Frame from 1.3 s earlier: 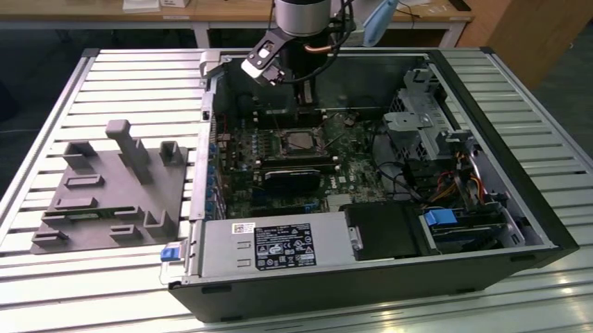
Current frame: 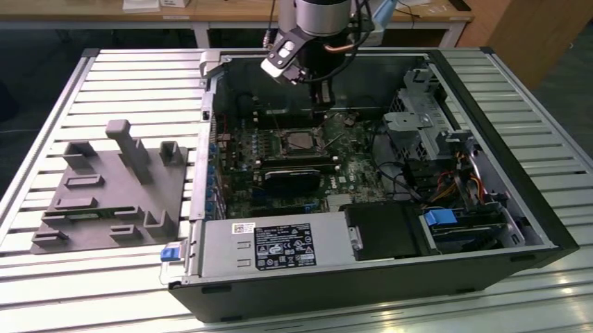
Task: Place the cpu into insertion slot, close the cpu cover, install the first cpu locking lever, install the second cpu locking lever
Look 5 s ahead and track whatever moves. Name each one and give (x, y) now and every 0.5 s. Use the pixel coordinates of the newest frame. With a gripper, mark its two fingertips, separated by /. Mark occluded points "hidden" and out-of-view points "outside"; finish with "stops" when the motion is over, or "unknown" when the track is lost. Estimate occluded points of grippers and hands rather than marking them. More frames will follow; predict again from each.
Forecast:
gripper: (317, 124)/(317, 124) (325, 123)/(325, 123) (333, 123)/(333, 123) (340, 123)/(340, 123) (346, 122)/(346, 122) (351, 122)/(351, 122) (352, 123)/(352, 123) stops

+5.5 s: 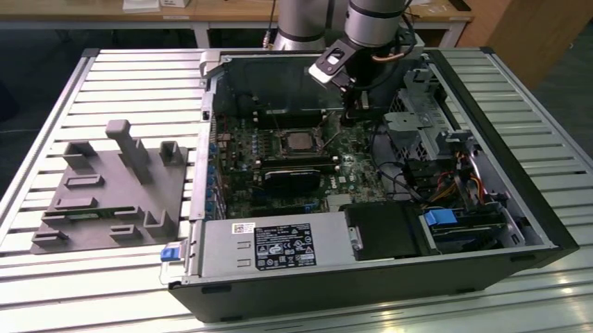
first metal CPU locking lever: (332, 140) (330, 139) (328, 139) (326, 138) (323, 138) (321, 138) (319, 138) (317, 139) stops
gripper: (346, 128)/(346, 128) (344, 128)/(344, 128) (343, 129)/(343, 128) (337, 129)/(337, 129) (330, 129)/(330, 129) (327, 129)/(327, 129) (325, 130)/(325, 129) (323, 130)/(323, 130) (319, 130)/(319, 130) (314, 131)/(314, 131) (309, 132)/(309, 132)

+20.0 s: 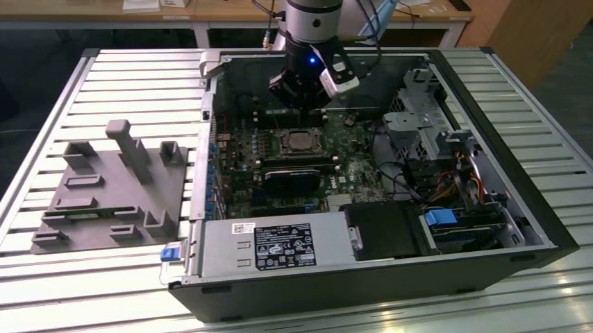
gripper: (303, 126)/(303, 126) (301, 126)/(301, 126) (297, 127)/(296, 127) (291, 127)/(290, 127) (284, 127)/(284, 127) (278, 127)/(277, 127) (272, 124)/(272, 124) (268, 121)/(268, 121) (265, 116)/(265, 116) (264, 111)/(264, 111) (267, 111)/(267, 111)

